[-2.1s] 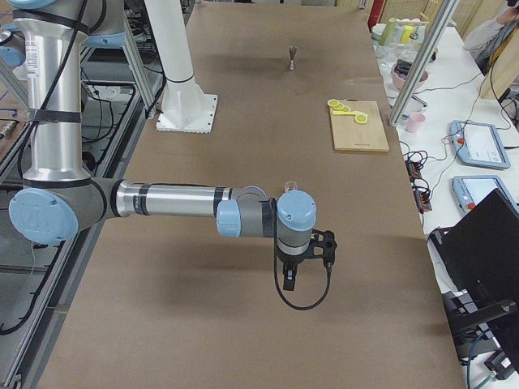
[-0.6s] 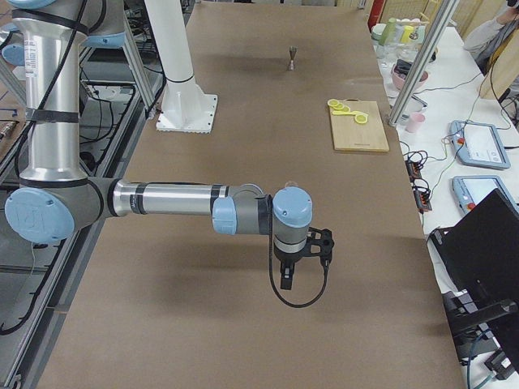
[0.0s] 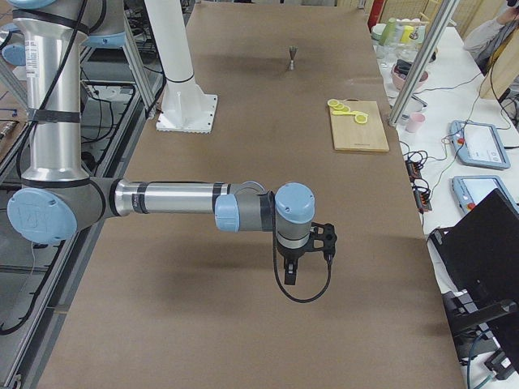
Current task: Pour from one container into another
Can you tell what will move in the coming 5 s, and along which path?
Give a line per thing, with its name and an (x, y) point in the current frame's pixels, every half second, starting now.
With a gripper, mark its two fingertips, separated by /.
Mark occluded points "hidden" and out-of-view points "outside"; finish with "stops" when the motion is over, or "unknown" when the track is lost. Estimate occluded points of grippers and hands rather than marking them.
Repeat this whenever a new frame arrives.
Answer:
robot's right gripper: (291, 248)/(291, 278) (295, 240)/(296, 269) (299, 233)/(302, 261) (300, 217)/(305, 245) (301, 207)/(310, 233) (295, 189)/(306, 214) (288, 176)/(300, 200) (286, 176)/(301, 198) (272, 184)/(289, 204) (260, 190)/(278, 209) (265, 197)/(285, 215)

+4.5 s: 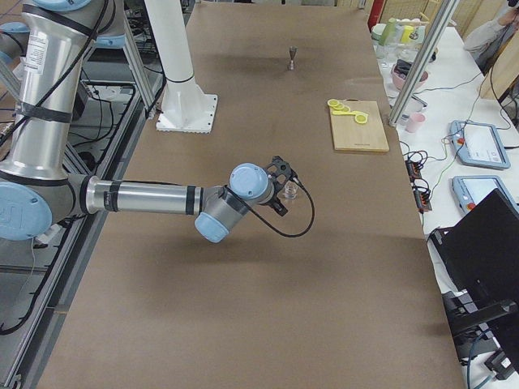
robot's left gripper: outside/(282, 5) outside/(290, 5) outside/(297, 5) (292, 9)/(294, 16) (285, 18)/(288, 25) (275, 29)/(278, 35) (269, 37)/(269, 45) (268, 45)/(268, 54) (272, 50)/(272, 60) (279, 49)/(280, 59) (283, 50)/(285, 60)
robot's right gripper: (260, 190)/(279, 208) (264, 197)/(284, 215) (275, 195)/(297, 211) (281, 180)/(304, 194) (278, 177)/(301, 190) (272, 179)/(295, 191) (265, 183)/(287, 192) (264, 189)/(286, 198) (263, 196)/(284, 203) (271, 193)/(292, 201) (279, 193)/(300, 200)

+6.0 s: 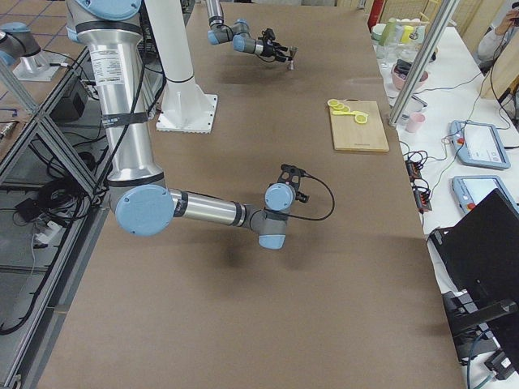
robot's left gripper: (287, 50)/(291, 59) (289, 52)/(293, 61) (290, 53)/(294, 62) (291, 54)/(295, 62) (292, 52)/(296, 61) (292, 53)/(296, 61) (292, 55)/(296, 63) (293, 56)/(296, 63) stops
robot's right gripper: (280, 189)/(301, 196) (283, 188)/(304, 195) (284, 187)/(304, 193) (284, 186)/(302, 192) (285, 187)/(301, 192) (286, 187)/(301, 192) (286, 187)/(300, 191) (287, 187)/(298, 190) (288, 183)/(299, 186) (290, 176)/(301, 179) (294, 169)/(305, 173)

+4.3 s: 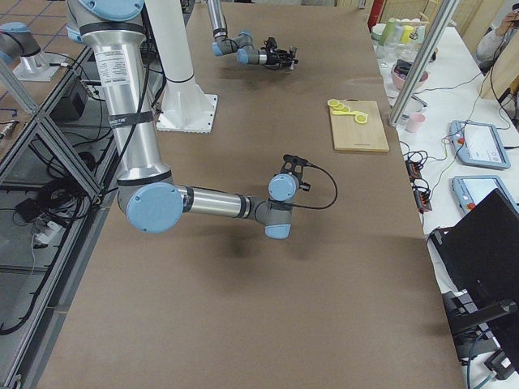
small clear glass cup: hidden hidden hidden hidden (317, 141) (312, 135) (302, 124) (296, 115) (301, 111) (305, 108) (308, 108)
robot's left gripper: (295, 56)/(298, 61) (296, 58)/(298, 61) (297, 58)/(298, 60) (298, 58)/(299, 60) (299, 64)/(299, 67) (301, 73)/(300, 76) (299, 80)/(298, 83) (291, 92)/(289, 94) (290, 90)/(287, 92) (293, 88)/(290, 90) (295, 85)/(292, 87)
robot's right gripper: (290, 179)/(301, 182) (293, 171)/(304, 175) (298, 161)/(309, 165) (304, 148)/(315, 151) (313, 138)/(324, 140) (315, 129)/(326, 130) (300, 115)/(310, 117) (289, 110)/(300, 112) (293, 108)/(305, 109) (299, 107)/(311, 107) (303, 108)/(315, 107)

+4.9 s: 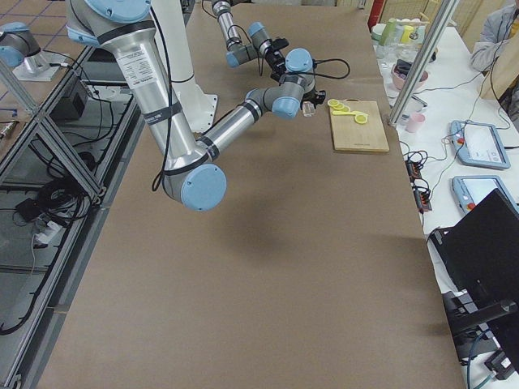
small clear glass cup: (308, 108) (308, 108) (308, 107) (307, 107) (307, 108) (307, 110) (307, 114) (307, 115) (308, 115) (303, 109) (296, 103)
robot's left gripper: (296, 85)/(292, 87) (293, 87)/(290, 88) (291, 84)/(288, 85) (289, 86)/(286, 88) (288, 89)/(284, 90) (286, 90)/(283, 91) (287, 97)/(283, 98) (288, 99)/(285, 100) (289, 102)/(285, 103) (286, 108)/(282, 109) (281, 113)/(277, 114)
robot's right gripper: (303, 108)/(314, 107) (305, 110)/(317, 108) (305, 111)/(317, 109) (302, 108)/(314, 106) (302, 108)/(313, 106) (302, 110)/(314, 108) (301, 114)/(313, 113) (304, 117)/(316, 115) (303, 116)/(315, 115) (299, 108)/(310, 107) (290, 101)/(302, 100)

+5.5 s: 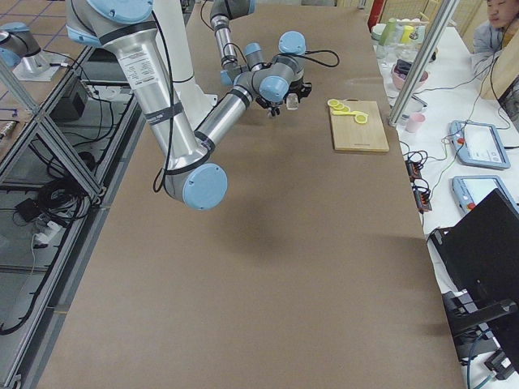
small clear glass cup: (292, 101) (291, 102) (289, 103) (288, 104) (285, 104) (281, 103) (278, 103) stops
robot's right gripper: (287, 101)/(298, 101) (286, 104)/(298, 103) (287, 106)/(299, 106) (284, 107)/(295, 106) (276, 106)/(288, 105) (274, 105)/(285, 104) (272, 106)/(284, 105) stops

